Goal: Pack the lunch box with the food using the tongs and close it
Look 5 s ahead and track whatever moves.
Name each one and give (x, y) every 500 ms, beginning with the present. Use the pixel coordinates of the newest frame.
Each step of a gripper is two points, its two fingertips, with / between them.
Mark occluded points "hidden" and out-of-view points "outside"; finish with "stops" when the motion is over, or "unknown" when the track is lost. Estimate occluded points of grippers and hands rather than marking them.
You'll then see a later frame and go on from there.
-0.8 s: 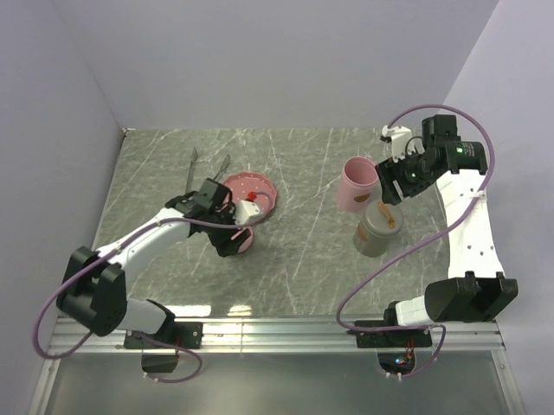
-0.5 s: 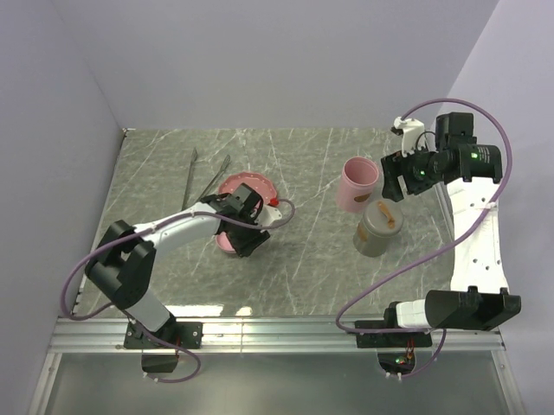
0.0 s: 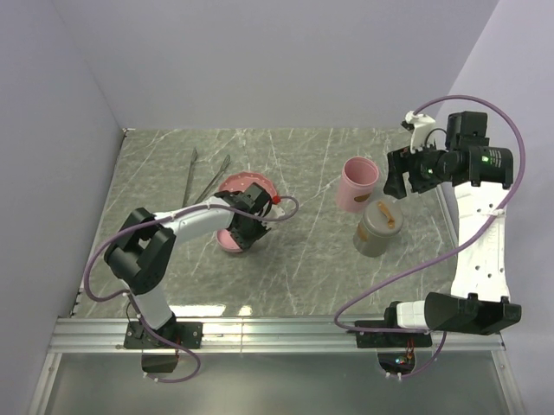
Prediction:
pink lid with brown strap: (232, 239) hidden (246, 143) (237, 142) (236, 141) (236, 141) (237, 141) (237, 140) (269, 132) (308, 142) (348, 152)
robot's left gripper: (247, 249)/(247, 249) (265, 204)/(265, 204) (255, 162)/(256, 162) (243, 154)/(243, 154) (242, 151)/(242, 151) (242, 151)/(242, 151) (243, 151)/(243, 151) (244, 150)/(244, 151) (241, 154)/(251, 162) (238, 167)/(256, 177) (238, 188)/(256, 199)
robot's right gripper: (385, 190)/(408, 181) (374, 167)/(396, 161) (341, 148)/(347, 153) (293, 137)/(292, 144) (259, 143)/(254, 150) (251, 146)/(249, 151) (246, 145)/(245, 150) (245, 145)/(245, 145) (287, 127)/(287, 127) (357, 118)/(357, 118) (371, 148)/(371, 148)

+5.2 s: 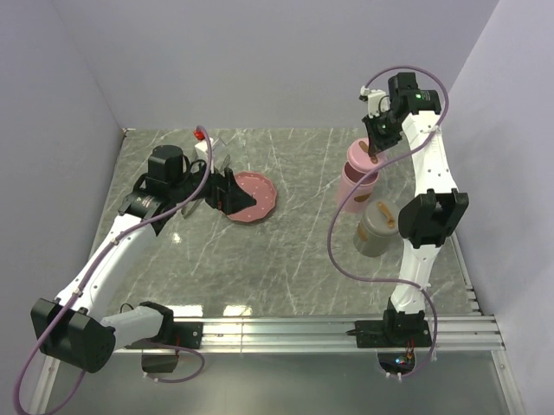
pink lid with brown strap: (365, 156) (363, 167) (360, 170) (359, 173) (365, 174) (370, 176) (366, 178) (370, 182) (376, 184) stops
pink cylindrical container: (357, 185) (357, 185) (356, 185) (355, 186) (357, 187) (360, 187) (360, 190) (366, 193) (370, 196) stops
robot's left gripper: (238, 189)/(256, 200) (238, 191)/(256, 203) (238, 194)/(255, 205) (238, 194)/(255, 205) (238, 196)/(255, 207) (237, 199)/(254, 210) (240, 199)/(256, 208) (241, 199)/(257, 207) (241, 200)/(257, 208) (235, 202)/(252, 211) (207, 186)/(231, 194)
robot's right gripper: (371, 154)/(371, 154) (368, 164)/(368, 164) (363, 168)/(363, 168) (361, 172)/(361, 172) (373, 175)/(373, 175) (378, 176)/(378, 176) (371, 177)/(371, 177) (375, 180)/(375, 180) (379, 185)/(382, 181) (372, 174)/(385, 165) (359, 174)/(382, 164)

